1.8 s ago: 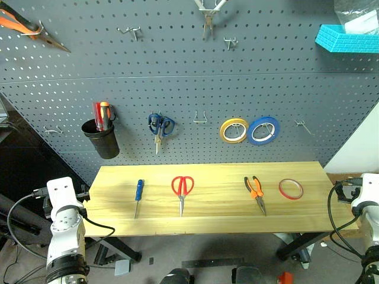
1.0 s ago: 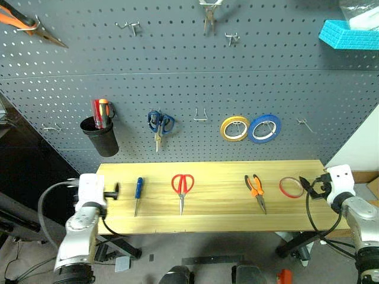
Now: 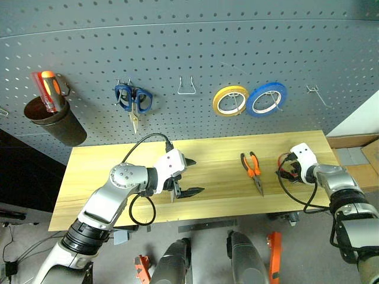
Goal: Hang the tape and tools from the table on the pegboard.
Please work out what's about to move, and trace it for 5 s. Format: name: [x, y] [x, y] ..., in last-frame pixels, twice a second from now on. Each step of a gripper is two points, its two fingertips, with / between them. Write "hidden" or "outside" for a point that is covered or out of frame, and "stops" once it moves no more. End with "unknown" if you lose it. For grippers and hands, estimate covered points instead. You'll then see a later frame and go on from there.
red tape roll: [291, 164] [298, 158] [312, 141] [319, 114] [313, 100] [298, 96] [292, 94] [290, 93] [287, 92] [286, 90] [290, 92]
orange and black pliers: [253, 171] [254, 170] [252, 169] [249, 168] [247, 167] [246, 166] [243, 165] [241, 165] [239, 163] [221, 141] [192, 95]
red scissors: [172, 173] [173, 172] [172, 173] [169, 172] [167, 172] [166, 172] [164, 172] [163, 173] stops
blue screwdriver: hidden hidden [121, 181] [118, 182] [117, 183] [117, 183] [115, 185] [114, 187] [113, 187] stops
left gripper: [197, 163]/[205, 189] [206, 159]/[213, 186] [220, 152]/[226, 182] [227, 142]/[235, 173] [213, 139]/[222, 168] [186, 141]/[196, 165] [175, 144]/[185, 166] [175, 145]/[185, 168] [173, 146]/[184, 168] [153, 143]/[169, 159] [132, 138]/[154, 150]
right gripper: [276, 172]/[294, 164] [287, 166]/[298, 161] [301, 151]/[306, 149] [303, 123]/[309, 121] [284, 128]/[295, 125] [249, 155]/[270, 151] [235, 165]/[254, 161] [235, 164]/[248, 161] [234, 162]/[244, 160] [212, 138]/[227, 133] [177, 91]/[198, 82]

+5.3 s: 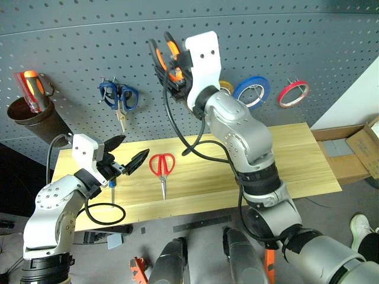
red tape roll: [294, 94] [295, 98] [298, 102] [298, 102] [298, 102] [300, 102] [303, 101] [304, 101] [304, 100] [301, 100] [296, 99]
orange and black pliers: [172, 67] [165, 52] [165, 47] [165, 51] [168, 52] [174, 60] [183, 73] [185, 77] [184, 77] [181, 78] [178, 77]
blue screwdriver: [113, 184] [114, 183] [117, 181] [117, 181] [118, 180] [119, 179] [120, 177] [120, 177] [119, 178] [118, 179] [116, 180]
left gripper: [126, 136]/[149, 149] [127, 128]/[152, 141] [128, 121]/[154, 134] [131, 115]/[158, 128] [129, 113]/[156, 127] [126, 111]/[153, 124] [128, 110]/[155, 124] [129, 109]/[156, 122] [129, 109]/[157, 121] [131, 137]/[159, 145] [139, 179]/[166, 180]
right gripper: [156, 64]/[181, 53] [146, 47]/[177, 34] [145, 40]/[177, 27] [148, 47]/[176, 34] [151, 46]/[180, 33] [158, 53]/[187, 41] [167, 67]/[197, 54] [168, 66]/[200, 53] [167, 45]/[205, 34] [181, 85]/[215, 72] [196, 173]/[214, 154]

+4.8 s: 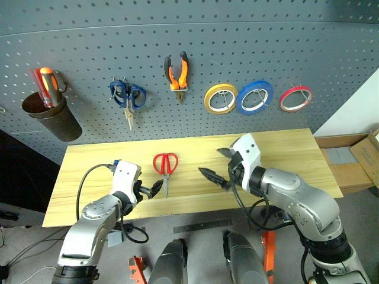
red scissors: [166, 170] [166, 170] [165, 169] [162, 170] [146, 142] [127, 106] [124, 111] [126, 115] [127, 109] [127, 107] [123, 106]
left gripper: [135, 177]/[163, 180] [146, 181]/[170, 181] [158, 179]/[168, 178] [157, 181]/[162, 180] [140, 156]/[146, 156] [121, 123]/[128, 125] [118, 128]/[125, 130] [121, 131]/[128, 133] [106, 155]/[134, 154] [88, 172]/[118, 170] [101, 173]/[122, 172]
right gripper: [198, 168]/[217, 150] [192, 179]/[209, 160] [191, 183]/[207, 162] [195, 181]/[210, 160] [198, 179]/[212, 154] [202, 177]/[213, 149] [203, 173]/[214, 145] [200, 173]/[211, 144] [189, 160]/[203, 129] [170, 162]/[185, 132] [151, 161]/[167, 130]

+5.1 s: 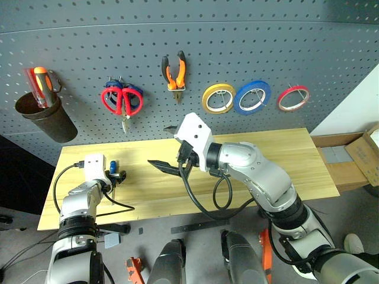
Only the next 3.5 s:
red tape roll: [293, 98] [293, 98] [291, 99] [294, 104] [291, 103] [289, 102] [289, 102] [283, 107]
orange and black pliers: [175, 77] [175, 77] [175, 78] [182, 79] [179, 80] [176, 80] [176, 81] [175, 90]
red scissors: [123, 106] [123, 106] [122, 107] [129, 105] [126, 107] [125, 108] [126, 108] [127, 115]
blue screwdriver: [113, 181] [103, 181] [72, 148] [40, 90] [9, 62] [41, 92] hidden [54, 117]
left gripper: [105, 173]/[124, 172] [97, 176]/[106, 176] [69, 148]/[77, 146] [33, 88]/[45, 87] [5, 50]/[15, 49] [20, 72]/[46, 69] [4, 13]/[60, 19] [130, 130]/[158, 136]
right gripper: [147, 160]/[163, 129] [147, 158]/[162, 127] [147, 153]/[161, 119] [140, 141]/[153, 101] [132, 134]/[146, 94] [130, 137]/[144, 98] [132, 138]/[146, 99] [196, 151]/[214, 128]

